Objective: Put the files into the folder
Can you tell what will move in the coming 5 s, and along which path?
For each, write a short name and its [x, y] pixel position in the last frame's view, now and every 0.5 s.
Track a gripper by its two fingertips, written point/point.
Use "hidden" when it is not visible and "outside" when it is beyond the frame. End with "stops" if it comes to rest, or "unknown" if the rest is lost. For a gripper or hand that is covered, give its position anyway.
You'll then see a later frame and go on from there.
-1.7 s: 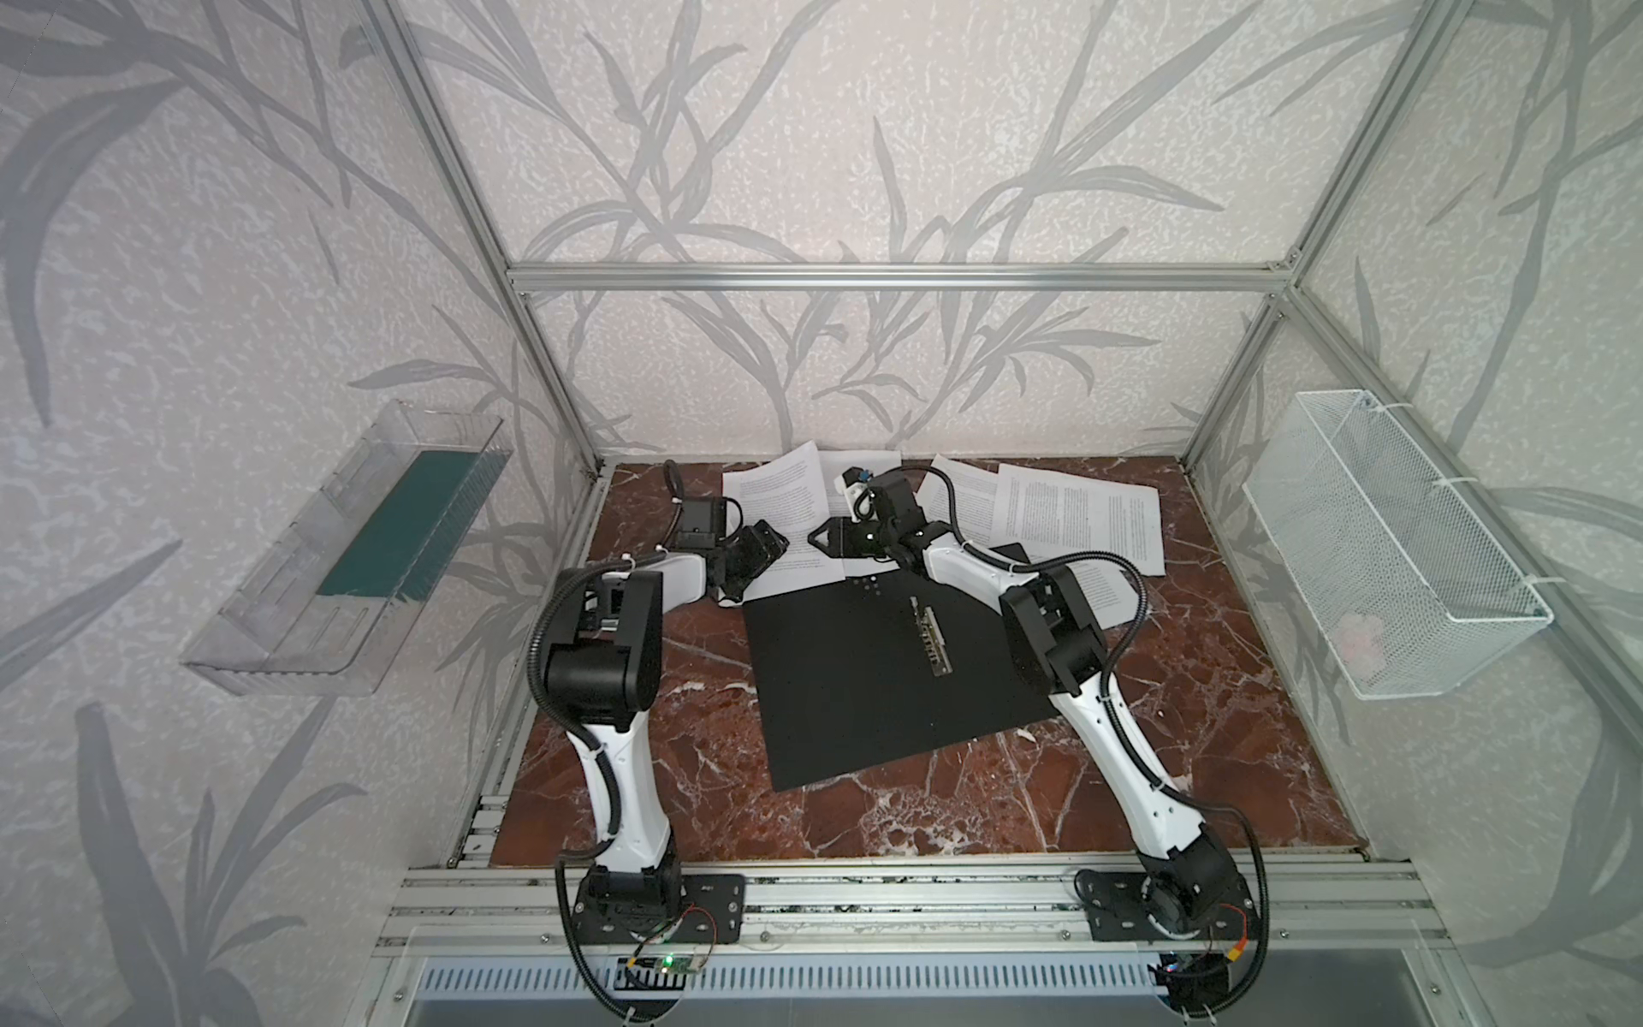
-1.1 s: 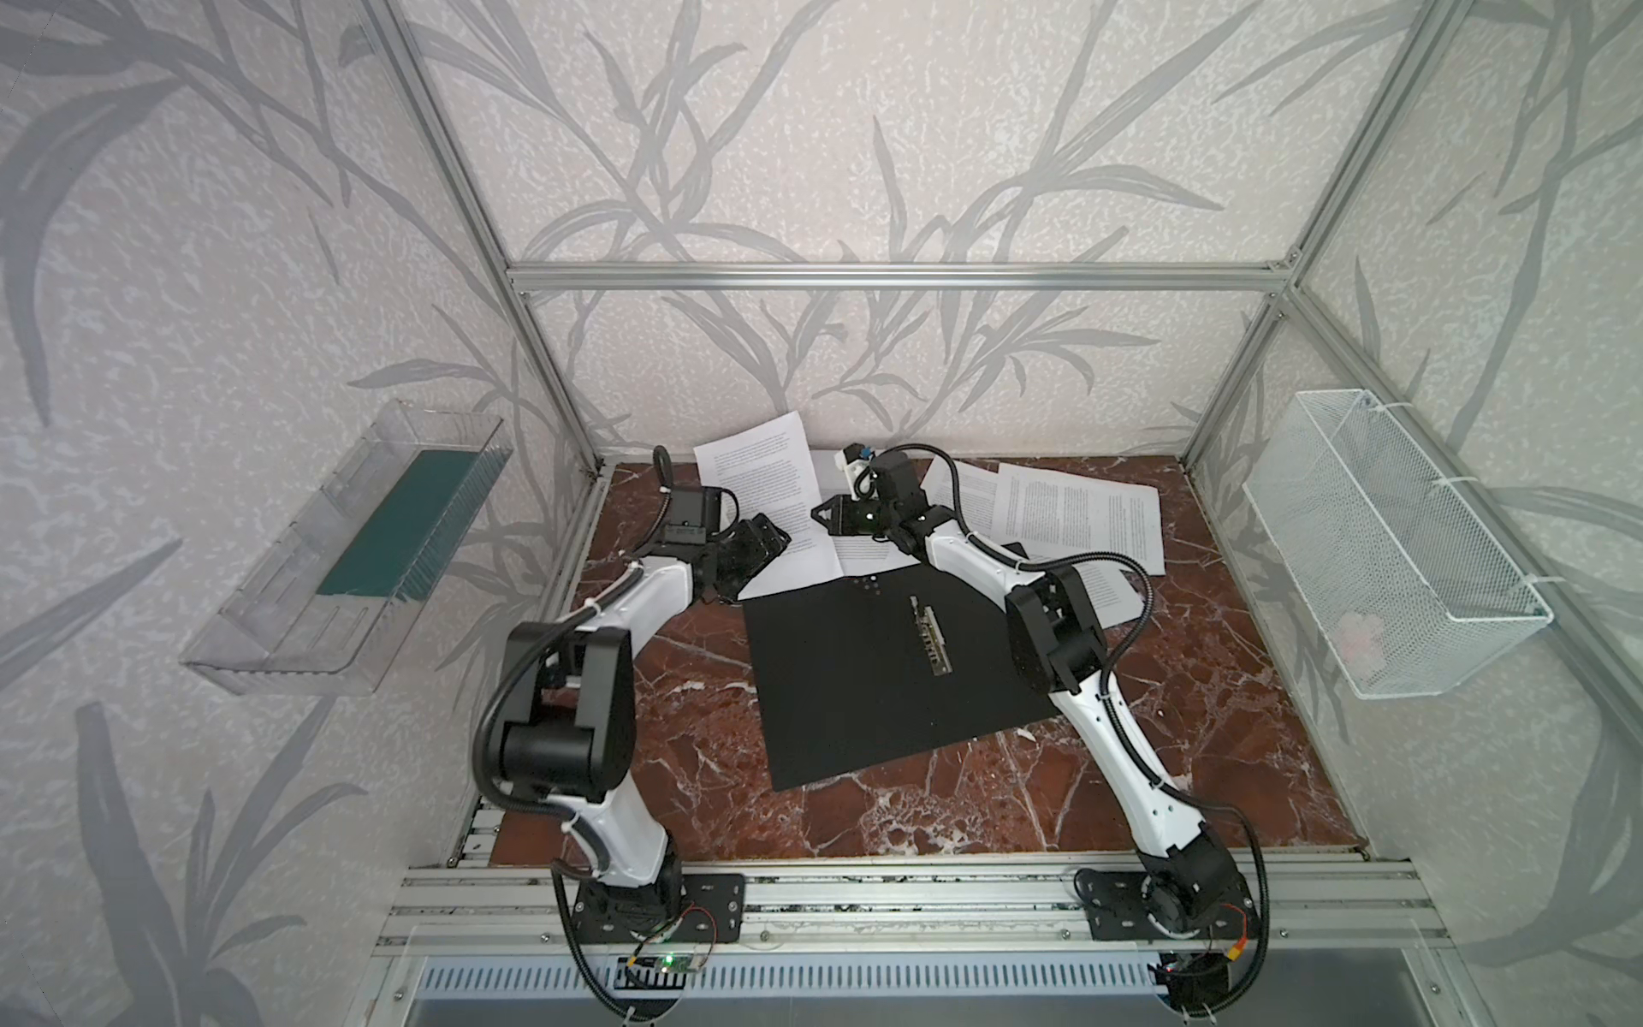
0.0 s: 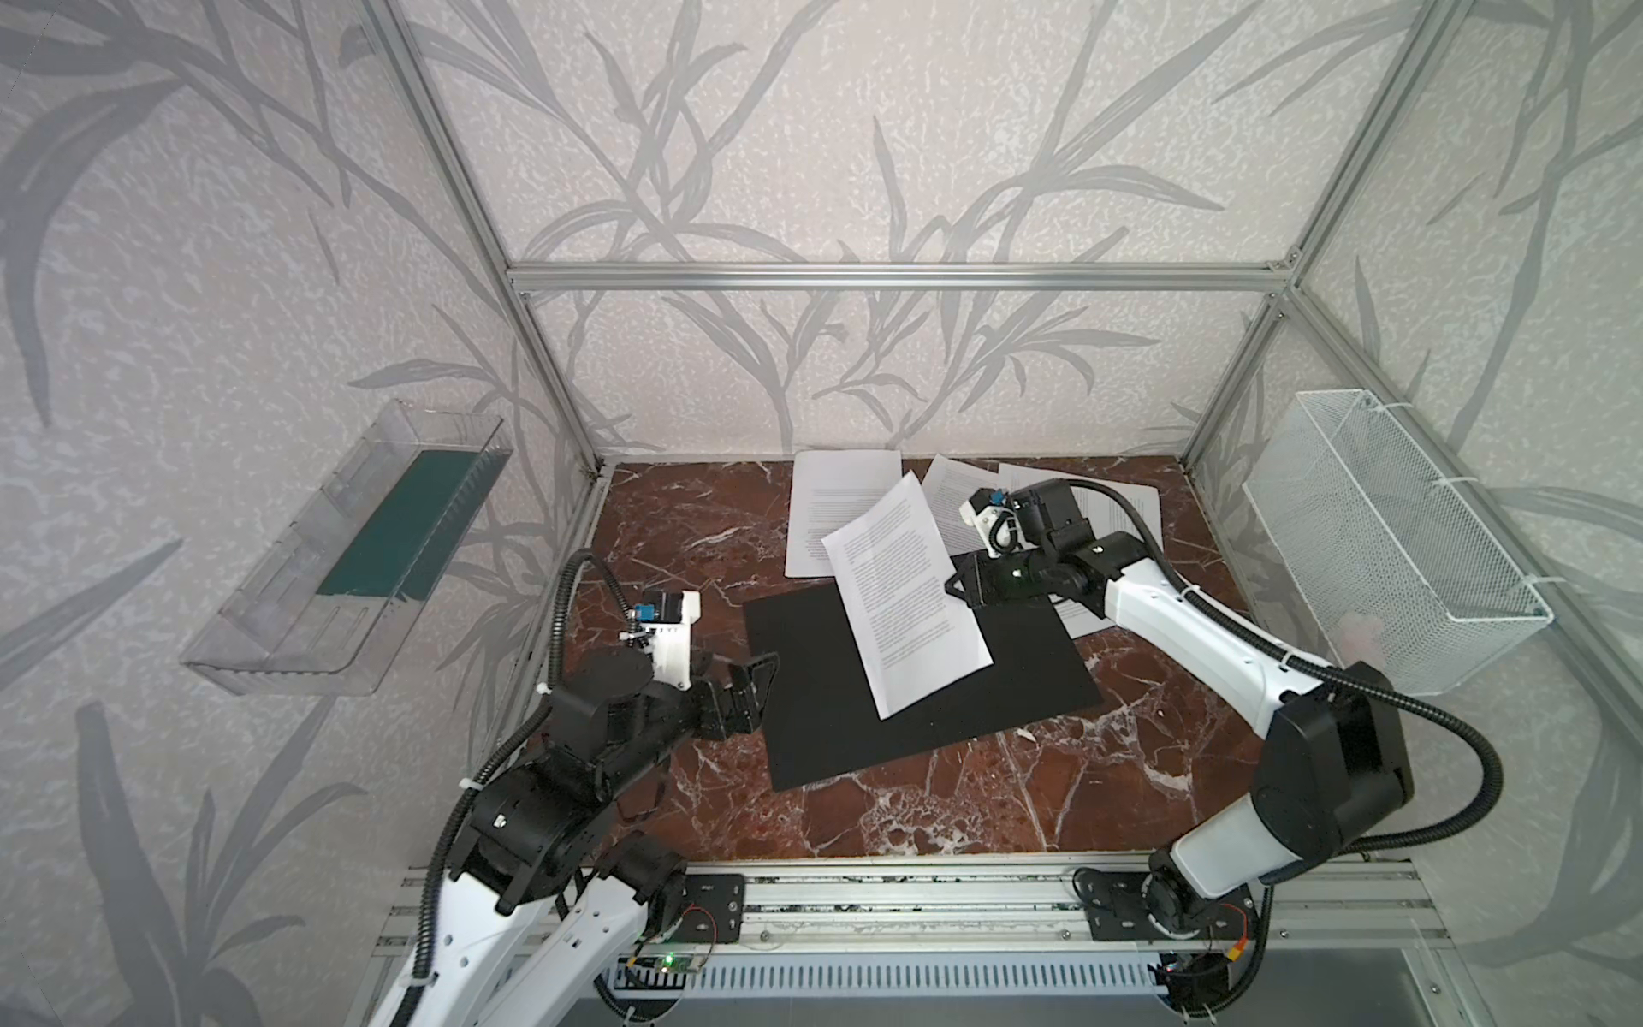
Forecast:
printed paper sheet: [906, 593] [958, 627] [990, 630] stops
robot's right gripper: [948, 588]/[949, 588] [1012, 621]/[1014, 620] [1041, 610]/[1043, 609] stops

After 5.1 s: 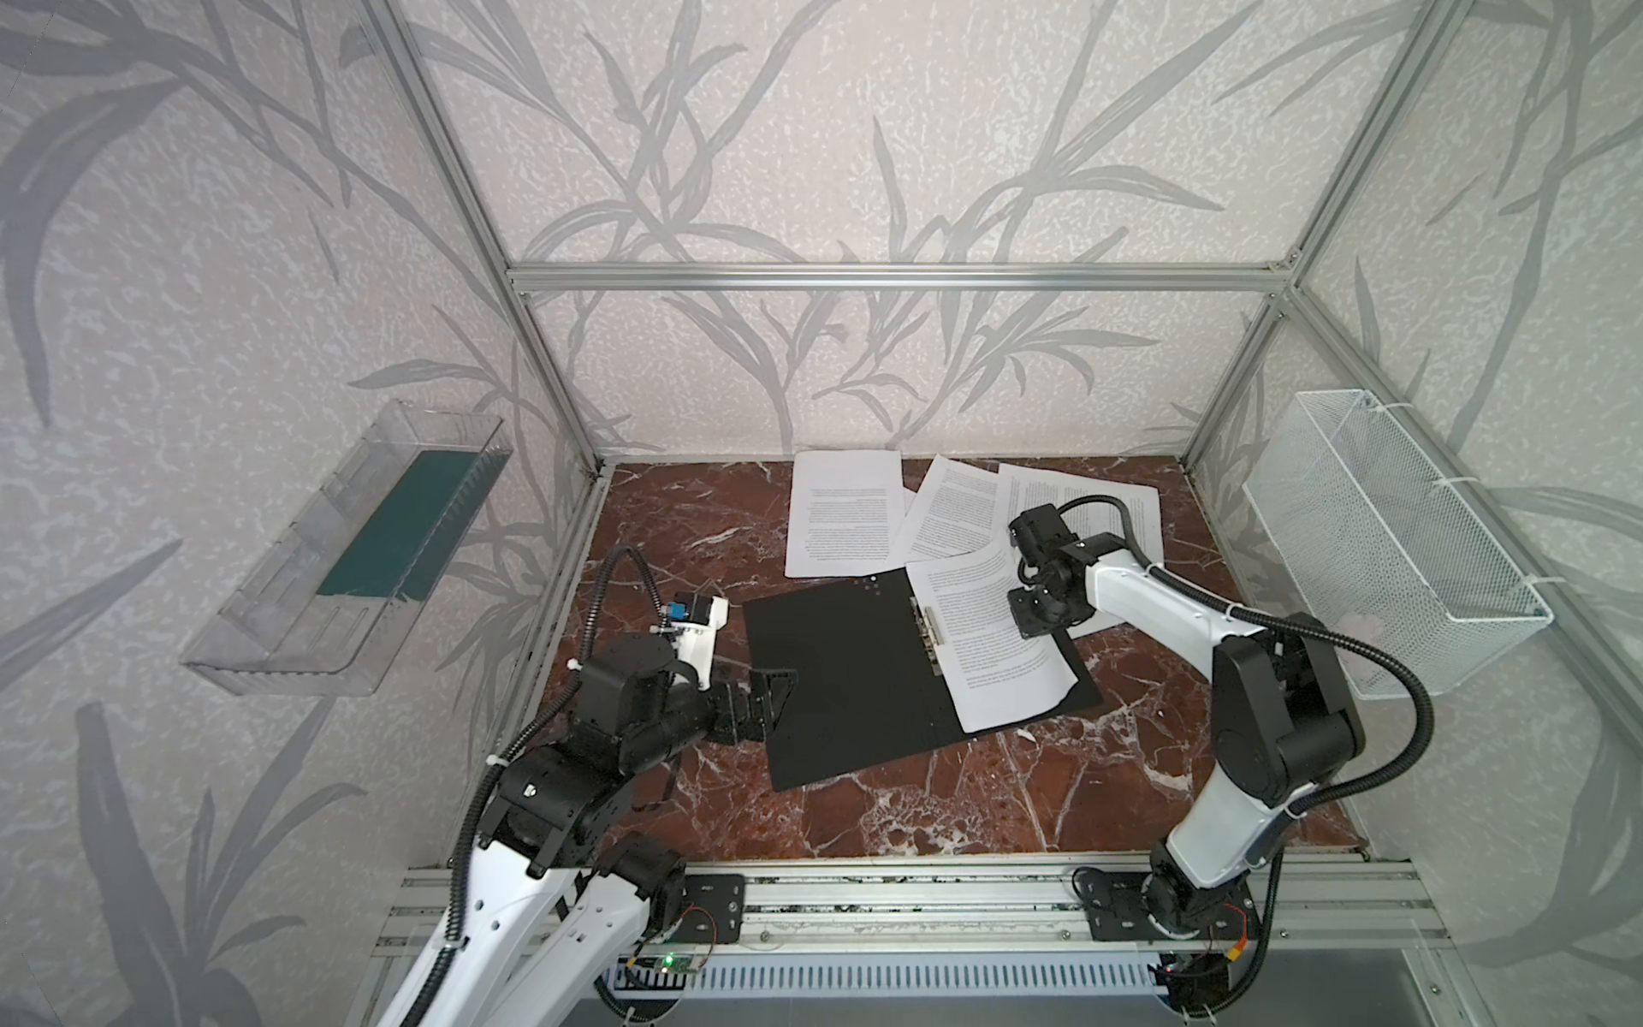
black folder: [914, 668] [914, 668] [914, 668] [914, 668] [914, 668] [914, 668] [914, 668] [880, 674] [834, 671] [795, 674] [788, 679]
printed paper sheet: [991, 634] [991, 634] [999, 634] [999, 634] [999, 634] [999, 634] [999, 634] [967, 647] [917, 658] [882, 668] [875, 674]
robot's right gripper: [1037, 620]/[1040, 619] [1033, 622]/[1041, 620] [1054, 604]/[1093, 599] [949, 621]/[981, 610] [925, 624]/[948, 616] [932, 633]/[945, 628] [932, 633]/[938, 632] [900, 645]/[906, 644] [847, 640]/[853, 640] [809, 654]/[815, 654] [797, 655]/[812, 657]

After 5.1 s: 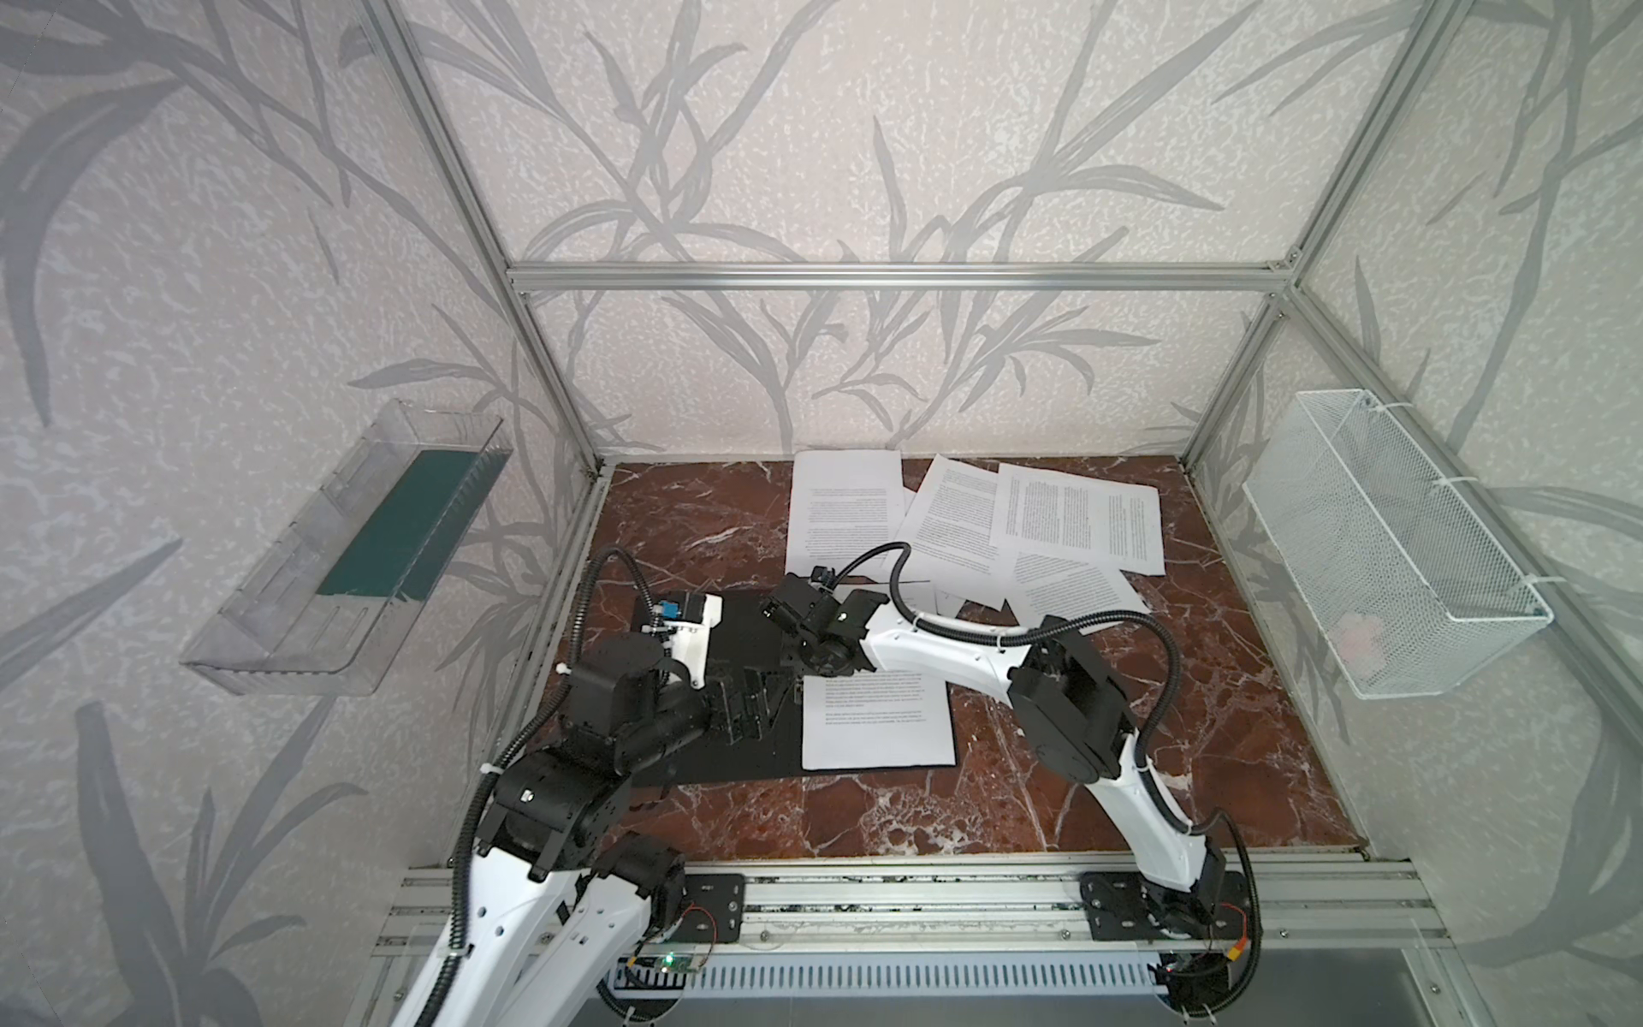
robot's left gripper: [733, 665]/[793, 673] [728, 663]/[789, 670] [731, 662]/[791, 666] [826, 627]/[877, 615] [897, 522]/[945, 509] [910, 537]/[957, 528] [909, 544]/[954, 537] stops
robot's right gripper: [795, 654]/[811, 656] [790, 625]/[822, 624] [926, 566]/[984, 568] [975, 580]/[1019, 597] [981, 570]/[1020, 590] [981, 567]/[1020, 587] [975, 557]/[1009, 578] [970, 548]/[997, 568] [983, 520]/[1006, 543] [970, 527]/[990, 551] [976, 481]/[996, 503]

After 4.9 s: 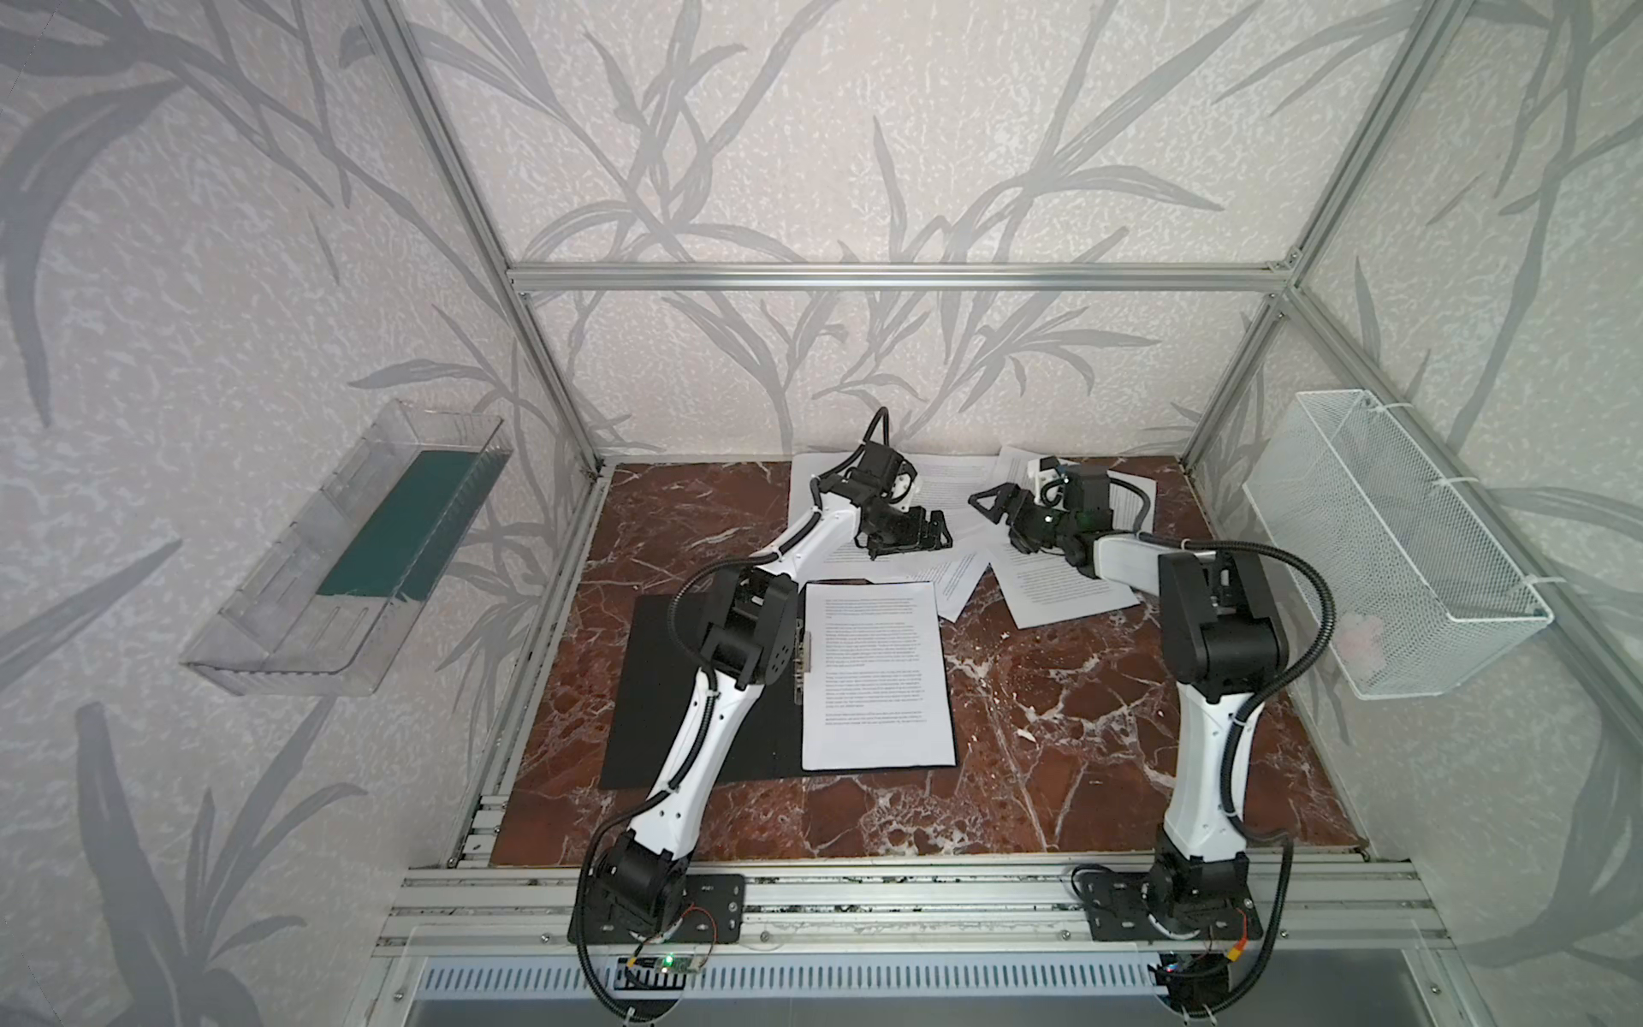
printed paper sheet: [945, 516] [945, 516] [942, 516] [950, 517] [952, 494] [962, 501] [993, 530] [1037, 593] [1032, 610] stops
printed paper sheet: [1073, 506] [1073, 506] [1073, 506] [1076, 503] [1092, 489] [1128, 508] [1140, 520] stops
robot's left gripper: [907, 549]/[952, 544] [907, 549]/[951, 545] [907, 548]/[951, 542] [913, 502]/[964, 495] [838, 631]/[891, 632] [842, 694]/[896, 694] [890, 683]/[942, 684] [899, 673]/[950, 673] [889, 666]/[942, 664] [876, 648]/[928, 642] [881, 645]/[932, 639]
robot's right gripper: [971, 498]/[991, 520] [980, 503]/[996, 524] [988, 525]/[990, 528] [990, 538]/[991, 539] [996, 491]/[997, 492] [971, 480]/[972, 481] [1023, 527]/[1024, 528] [1061, 598]/[1063, 599] [1049, 607]/[1051, 608] stops

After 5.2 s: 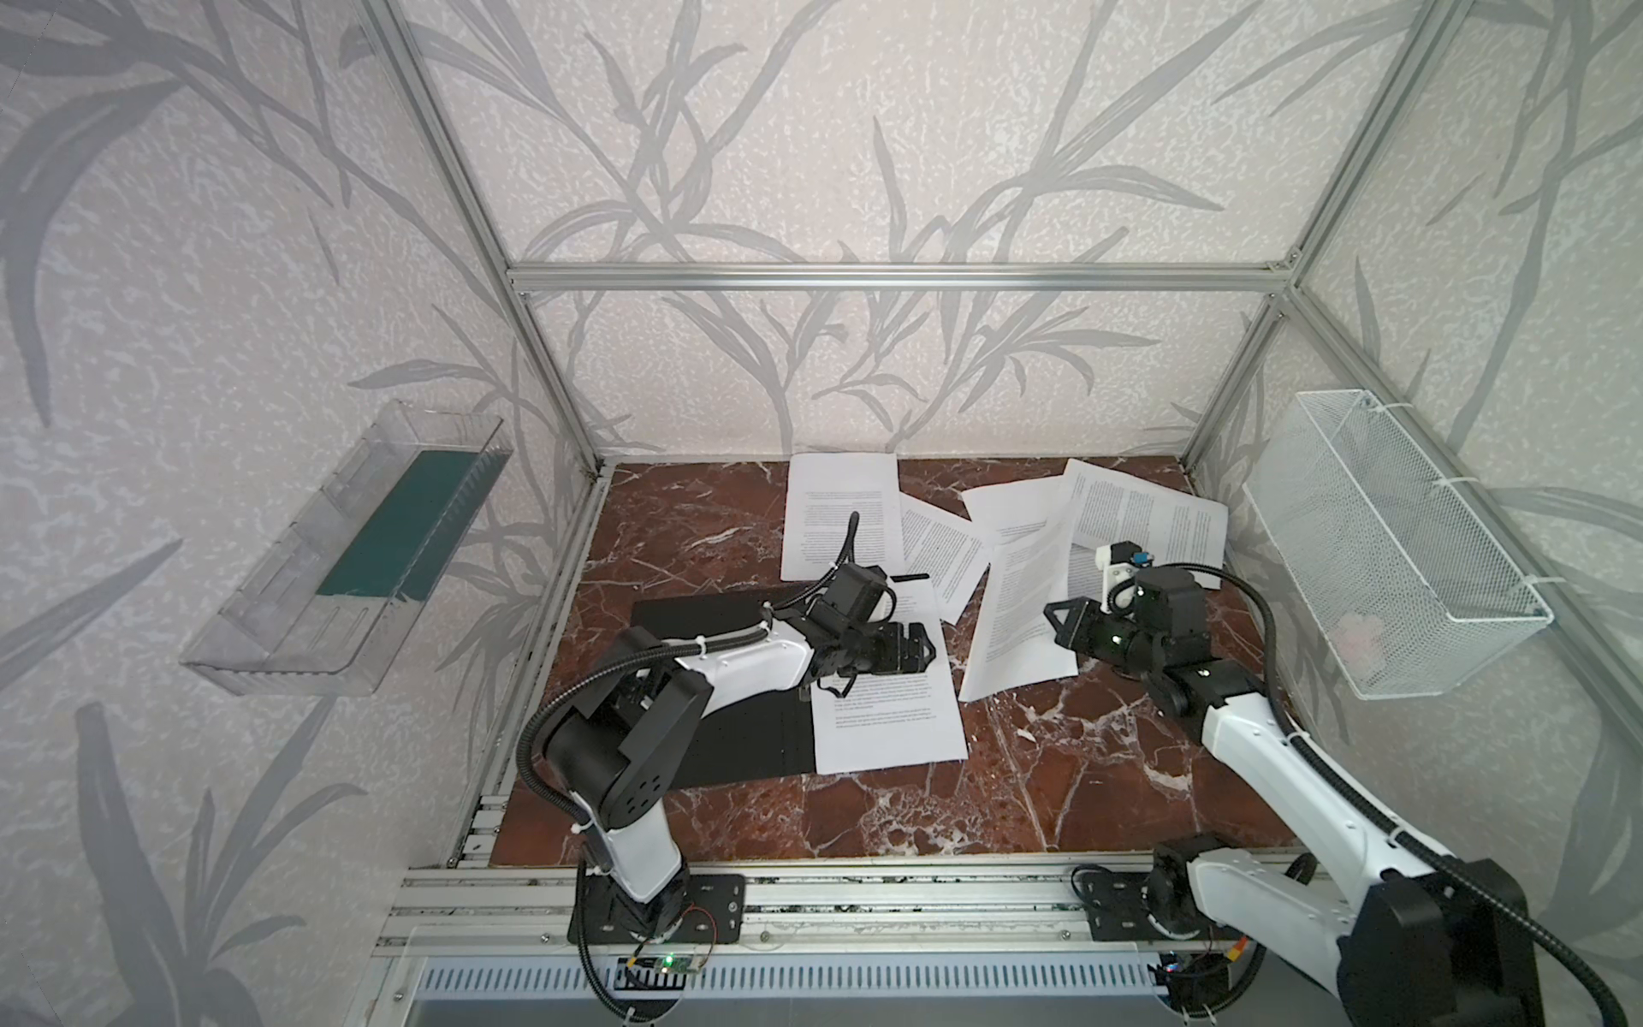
printed paper sheet: [1024, 606] [1023, 606] [1022, 606] [1022, 603] [993, 583] [965, 563] [936, 556] [908, 604] [880, 652] stops
robot's left gripper: [882, 657]/[934, 654] [878, 673]/[932, 670] [874, 663]/[927, 659] [870, 653]/[923, 647] [863, 634]/[915, 625] [855, 587]/[908, 583] [762, 628]/[825, 633] [719, 663]/[786, 675] stops
robot's right gripper: [1046, 609]/[1047, 609] [1045, 609]/[1046, 610] [1045, 610]/[1046, 610] [1043, 610]/[1045, 611] [1042, 611]/[1044, 611] [1041, 593]/[1043, 594] [878, 592]/[880, 591] [951, 633]/[953, 634] [937, 665]/[939, 665] [924, 661]/[926, 662] [920, 667]/[922, 668]

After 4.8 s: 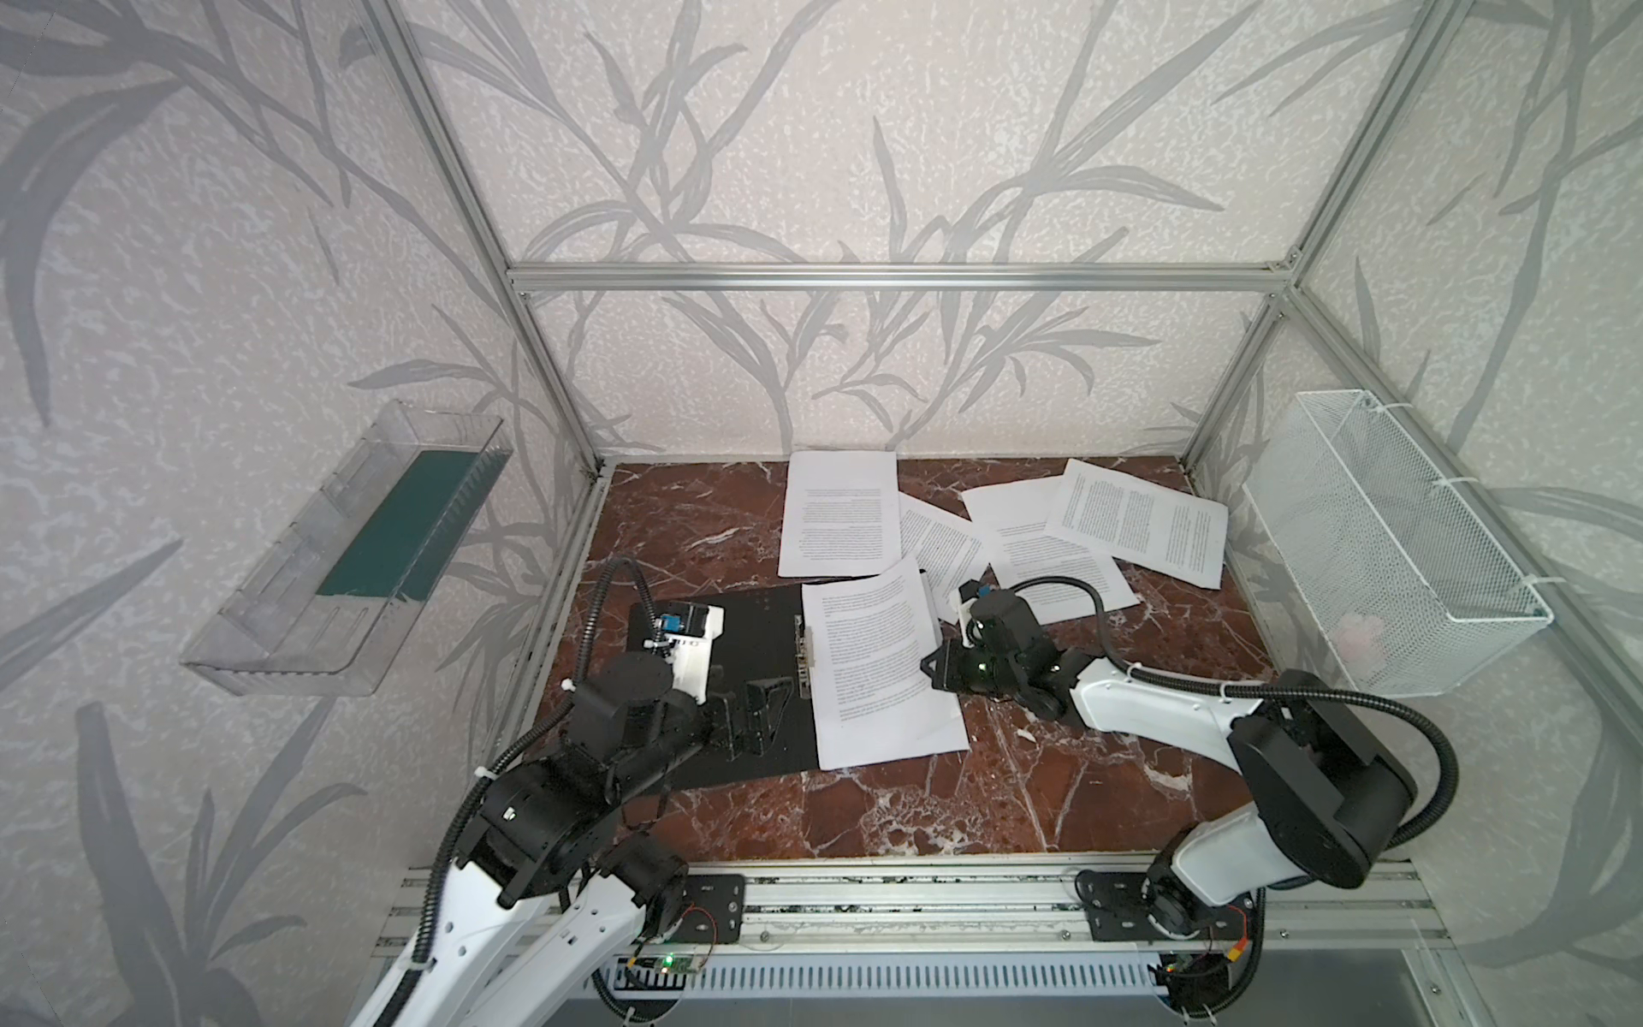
robot's left gripper: [724, 669]/[790, 682] [725, 669]/[790, 682] [725, 670]/[791, 683] [726, 670]/[792, 683] [727, 670]/[793, 684] [730, 671]/[795, 685] [731, 672]/[796, 685] [731, 672]/[796, 686] [741, 675]/[803, 689] [748, 675]/[810, 689] [779, 668]/[835, 676]
robot's right gripper: [921, 665]/[923, 665] [917, 667]/[919, 667] [913, 669]/[916, 670] [909, 667]/[933, 670] [928, 699]/[959, 691] [918, 778]/[945, 766] [892, 770]/[919, 759] [899, 757]/[937, 742] [987, 593]/[1044, 605] [987, 577]/[1038, 595] [1078, 615]/[1129, 652]

